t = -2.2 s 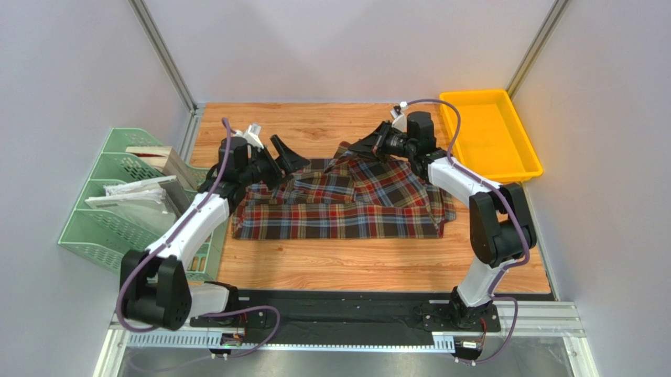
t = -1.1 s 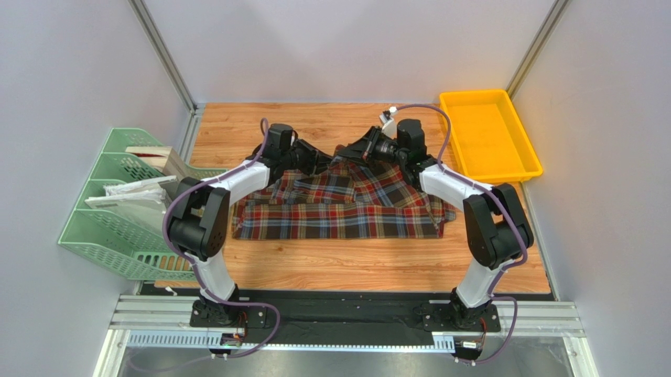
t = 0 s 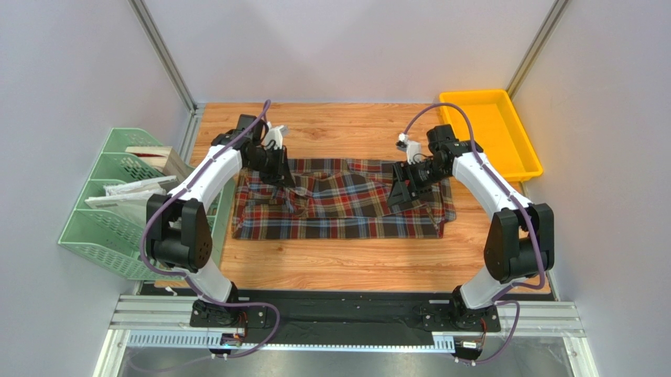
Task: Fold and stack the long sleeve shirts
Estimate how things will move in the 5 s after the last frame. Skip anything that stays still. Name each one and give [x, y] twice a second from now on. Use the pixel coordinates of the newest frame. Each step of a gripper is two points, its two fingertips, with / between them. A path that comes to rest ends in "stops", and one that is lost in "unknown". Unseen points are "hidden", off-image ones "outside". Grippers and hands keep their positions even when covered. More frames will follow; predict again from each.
plaid long sleeve shirt: [343, 199] [343, 199] [339, 198] [330, 181] [334, 179] [334, 180] [334, 180] [332, 181] [320, 176] [332, 181] [337, 191]
robot's left gripper: [294, 186]/[295, 186] [259, 170]/[275, 173] [229, 141]/[259, 151] [266, 187]/[277, 200] [283, 219]/[283, 221] [317, 234]/[317, 234] [263, 220]/[266, 223] [256, 215]/[264, 222] [261, 184]/[264, 187] [275, 223]/[275, 223] [303, 229]/[308, 234]
robot's right gripper: [388, 205]/[401, 202] [397, 210]/[407, 208] [394, 204]/[401, 201] [383, 157]/[393, 149] [404, 150]/[414, 146] [412, 172]/[420, 170] [392, 181]/[399, 179] [386, 197]/[391, 195] [389, 170]/[394, 167] [402, 166]/[410, 161] [393, 193]/[400, 190]

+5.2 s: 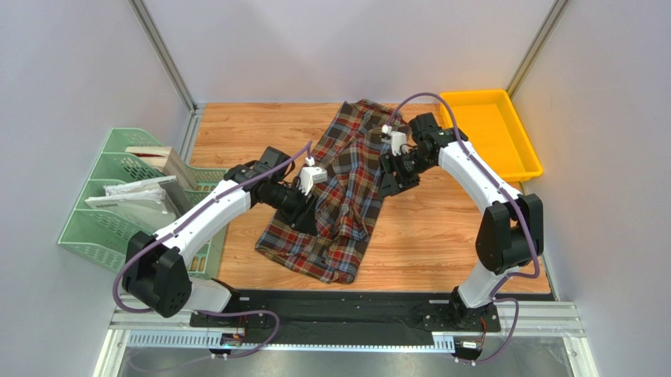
robot's left gripper: [311, 228]/[317, 234] [311, 238]/[319, 242] [307, 233]/[317, 237] [301, 234]/[312, 233] [304, 244]/[315, 242] [316, 252]/[325, 251] [323, 249]/[323, 249] [316, 255]/[329, 254] [317, 247]/[317, 247] [298, 249]/[313, 249] [278, 220]/[294, 218]
robot's right gripper: [378, 198]/[389, 195] [344, 218]/[357, 211] [346, 235]/[355, 212] [346, 232]/[348, 218] [343, 196]/[343, 196] [353, 182]/[353, 182] [357, 181]/[357, 181] [357, 179]/[357, 179] [358, 178]/[358, 178] [350, 184]/[350, 184] [334, 219]/[341, 211]

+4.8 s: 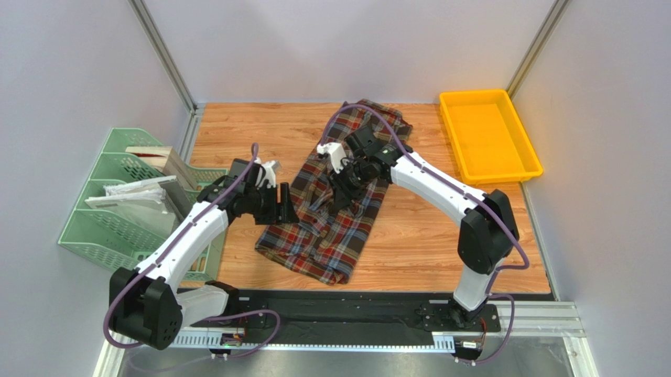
plaid long sleeve shirt: [338, 195] [338, 195] [338, 195] [338, 195] [338, 195] [338, 195] [338, 195] [338, 194] [342, 189] [352, 182] [360, 190]
robot's left gripper: [283, 222]/[299, 221] [281, 198]/[292, 204] [300, 206]/[304, 213] [337, 215]/[338, 231] [352, 230]/[343, 247] [353, 232]/[350, 236] [348, 232]/[347, 234] [314, 205]/[314, 218] [285, 202]/[287, 217] [307, 222]/[307, 232] [321, 254]/[319, 259]
robot's right gripper: [337, 208]/[339, 205] [350, 191]/[355, 187] [358, 204]/[362, 202] [365, 193]/[370, 192] [365, 205]/[370, 205] [364, 206]/[369, 205] [366, 206]/[371, 206] [360, 194]/[365, 192] [361, 189]/[364, 187] [376, 180]/[380, 178] [381, 180]/[387, 177]

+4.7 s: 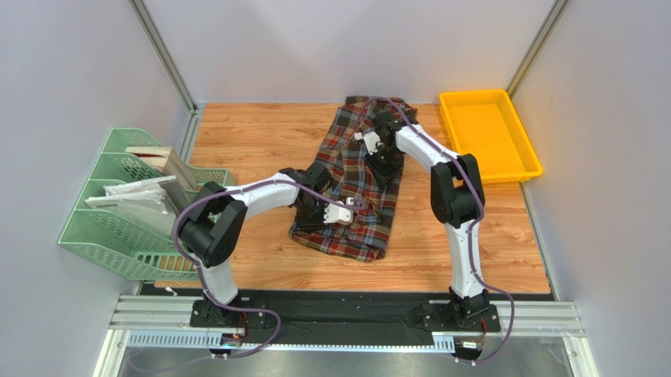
plaid long sleeve shirt: [355, 179] [359, 193] [357, 197] [354, 196] [354, 196] [354, 196] [355, 196] [357, 200] [355, 204] [355, 189] [356, 176]
robot's left gripper: [312, 226]/[311, 234] [321, 262]/[319, 270] [315, 200]/[320, 207] [302, 170]/[312, 194] [312, 242]/[304, 272] [315, 263]/[301, 285] [314, 268]/[313, 270] [314, 282]/[314, 282] [312, 284]/[312, 284] [322, 225]/[322, 225] [325, 175]/[325, 175]
robot's right gripper: [381, 188]/[386, 185] [381, 189]/[387, 186] [375, 194]/[381, 192] [376, 178]/[389, 168] [395, 262]/[393, 232] [403, 280]/[397, 265] [391, 268]/[388, 262] [398, 271]/[398, 271] [400, 275]/[400, 275] [396, 228]/[396, 228] [385, 178]/[385, 178]

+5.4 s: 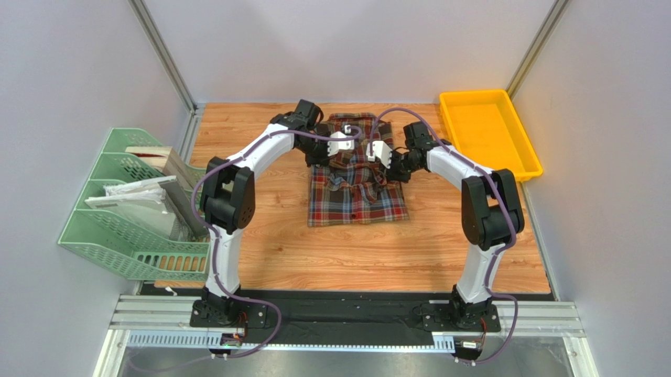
robot's left gripper: [328, 165]/[328, 165] [313, 152]/[317, 162] [319, 178]/[322, 181] [315, 222]/[316, 222] [314, 216]/[320, 218] [318, 209]/[325, 211] [317, 205]/[324, 205] [318, 208]/[325, 207] [330, 198]/[330, 198] [347, 176]/[348, 176] [331, 173]/[339, 173]
robot's right gripper: [388, 178]/[388, 178] [397, 177]/[405, 163] [387, 186]/[393, 183] [383, 213]/[389, 212] [377, 215]/[383, 213] [365, 203]/[370, 202] [365, 167]/[376, 168] [359, 173]/[363, 173] [358, 190]/[362, 189] [358, 187]/[362, 186] [367, 181]/[373, 179]

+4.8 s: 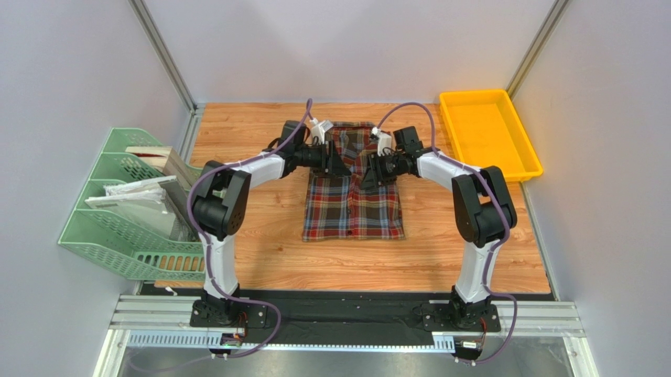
robot's left gripper: [344, 174]/[351, 173] [335, 205]/[341, 206] [341, 240]/[348, 236] [343, 204]/[348, 204] [340, 193]/[346, 189] [332, 199]/[338, 197] [323, 193]/[329, 190] [328, 222]/[336, 219] [329, 246]/[341, 242] [339, 256]/[351, 250] [333, 248]/[345, 243]
robot's right gripper: [361, 187]/[366, 186] [362, 210]/[369, 207] [356, 236]/[362, 240] [360, 202]/[365, 203] [360, 196]/[364, 199] [363, 201]/[368, 204] [367, 196]/[371, 199] [365, 224]/[371, 226] [360, 245]/[370, 252] [348, 250]/[358, 256] [352, 248]/[361, 254]

